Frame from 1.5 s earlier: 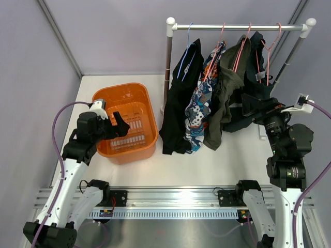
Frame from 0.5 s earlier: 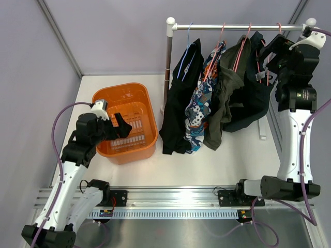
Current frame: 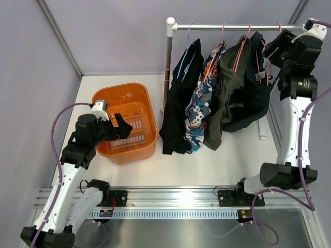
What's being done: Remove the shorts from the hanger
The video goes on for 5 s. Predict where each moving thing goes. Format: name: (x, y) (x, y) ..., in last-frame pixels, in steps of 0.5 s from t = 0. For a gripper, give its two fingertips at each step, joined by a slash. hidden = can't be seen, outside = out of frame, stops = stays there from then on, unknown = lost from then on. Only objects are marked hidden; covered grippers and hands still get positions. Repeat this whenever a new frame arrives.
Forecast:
dark navy shorts: (250, 89) (250, 89) (249, 89) (249, 89) (248, 88) (246, 85) (251, 88) (251, 112) (231, 156) (220, 166) (214, 166)
pink wire hanger: (265, 62) (265, 62) (264, 62) (264, 62) (263, 62) (260, 61) (267, 67) (264, 94) (231, 136) (212, 153) (201, 145)
robot's left gripper: (115, 128)/(131, 127) (115, 128)/(131, 127) (115, 128)/(131, 127) (115, 128)/(131, 127) (115, 128)/(132, 127) (115, 128)/(132, 127) (116, 128)/(132, 127) (121, 125)/(136, 125) (130, 123)/(144, 125) (157, 133)/(170, 142) (170, 140)/(184, 151)
robot's right gripper: (268, 46)/(281, 53) (265, 46)/(276, 51) (266, 45)/(270, 48) (265, 45)/(269, 46) (265, 45)/(268, 47) (265, 46)/(265, 46) (274, 50)/(274, 50) (275, 76)/(275, 76) (229, 123)/(229, 123) (208, 144)/(208, 144) (195, 136)/(195, 136)

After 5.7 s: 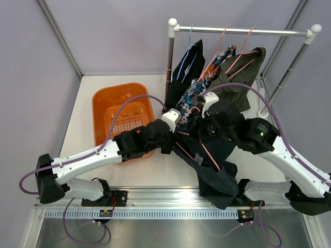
dark navy shorts: (212, 164) (211, 163) (212, 165) (206, 170) (205, 173) (182, 162) (133, 100) (88, 86) (107, 71) (120, 90) (125, 111)
pink wire hanger: (198, 142) (195, 137) (199, 132) (198, 126) (201, 107) (204, 90) (233, 82) (239, 88) (243, 92) (248, 95) (248, 97)
robot's left gripper: (175, 139)/(175, 139) (164, 128)/(164, 128) (168, 130)/(168, 130) (175, 143)/(175, 143) (181, 145)/(181, 146) (182, 134)/(182, 134) (58, 28)/(58, 28) (83, 6)/(83, 6) outside (114, 49)/(114, 49) (128, 115)/(128, 115)
robot's right gripper: (192, 133)/(192, 133) (195, 133)/(195, 133) (205, 131)/(205, 131) (196, 119)/(196, 119) (209, 95)/(209, 95) (201, 77)/(201, 77) (246, 71)/(246, 71) (245, 78)/(245, 78) (249, 82)/(249, 82) (258, 84)/(258, 84) (258, 84)/(258, 84)

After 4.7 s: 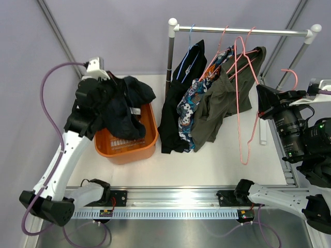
dark navy shorts: (124, 107) (125, 113) (126, 115) stops
pink wire hanger: (251, 96) (246, 98) (244, 103) (262, 103) (264, 95) (266, 78) (265, 72) (262, 75) (264, 77) (268, 68) (267, 65)
robot's left gripper: (125, 80)/(125, 80) (133, 136)/(133, 136) (131, 139)/(143, 131) (123, 119)/(138, 115) (119, 119)/(135, 116) stops
robot's right gripper: (259, 84)/(259, 84) (252, 85)/(252, 85) (250, 88)/(250, 88) (271, 85)/(271, 85) (272, 77)/(272, 77) (279, 53)/(279, 53) (275, 53)/(275, 53) (269, 61)/(269, 61) (270, 61)/(270, 61) (282, 45)/(282, 45) (273, 45)/(273, 45)

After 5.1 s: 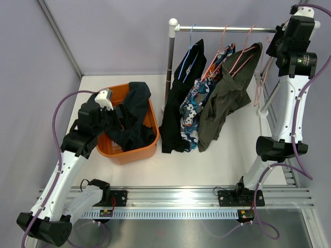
black shorts: (180, 101) (180, 101) (180, 101) (180, 101) (180, 101) (180, 101) (181, 102) (184, 101) (194, 106) (190, 137) (191, 143)
blue wire hanger: (188, 61) (188, 61) (188, 61) (188, 61) (188, 61) (188, 61) (188, 60) (195, 58) (206, 66) (187, 108) (188, 116)
robot's left gripper: (120, 119)/(137, 118) (121, 119)/(137, 118) (121, 120)/(138, 119) (122, 121)/(138, 121) (122, 122)/(138, 122) (121, 122)/(138, 122) (121, 123)/(138, 123) (121, 123)/(138, 123) (123, 123)/(139, 124) (145, 110)/(160, 115) (161, 112)/(176, 115)
robot's right gripper: (273, 46)/(273, 46) (271, 51)/(271, 51) (267, 59)/(277, 62) (255, 66)/(266, 69) (188, 62)/(198, 62) (184, 48)/(195, 48) (190, 46)/(192, 46) (195, 46)/(195, 46) (209, 48)/(209, 48) (182, 99)/(182, 99) (184, 103)/(184, 103)

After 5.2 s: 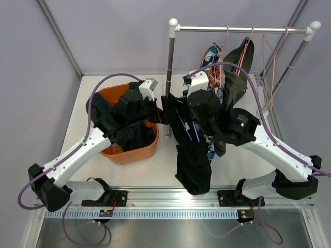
black shorts: (191, 145) (191, 145) (191, 143) (189, 141) (188, 143) (188, 147) (179, 136) (173, 127) (170, 123) (144, 95) (115, 81)
blue wire hanger: (188, 119) (189, 119) (189, 116) (185, 111) (181, 106) (186, 100) (198, 82) (201, 76) (200, 85) (198, 96) (197, 105)
robot's left gripper: (163, 111)/(178, 114) (173, 111)/(176, 111) (171, 97)/(171, 97) (164, 90)/(165, 90) (160, 89)/(160, 89) (169, 111)/(169, 111) (157, 81)/(157, 81) (156, 65)/(156, 65) (170, 89)/(170, 89) (110, 21)/(110, 21) (90, 12)/(90, 13)
robot's right gripper: (184, 104)/(184, 104) (185, 105)/(185, 105) (189, 107)/(189, 107) (189, 111)/(189, 111) (186, 114)/(186, 114) (185, 103)/(185, 103) (202, 78)/(202, 78) (206, 60)/(206, 60) (203, 58)/(203, 58) (201, 81)/(201, 81) (198, 89)/(198, 89)

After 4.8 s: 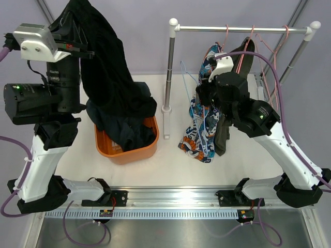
black shorts: (108, 67) (129, 111) (132, 132) stops
blue wire hanger: (198, 105) (196, 106) (195, 103) (198, 88) (203, 70) (199, 67) (196, 65) (190, 57) (186, 58) (190, 63) (189, 63)
robot's left gripper: (74, 3)/(74, 3) (124, 58)/(124, 58) (119, 127)/(128, 123) (117, 117)/(134, 116) (114, 124)/(132, 126) (114, 129)/(131, 131) stops
robot's right gripper: (198, 88)/(198, 88) (197, 90)/(197, 90) (193, 89)/(193, 89) (200, 69)/(200, 69) (201, 52)/(201, 52) (192, 52)/(192, 52) (191, 48)/(191, 48) (190, 42)/(190, 42) (185, 44)/(185, 44) (182, 48)/(186, 47) (196, 44)/(205, 43)

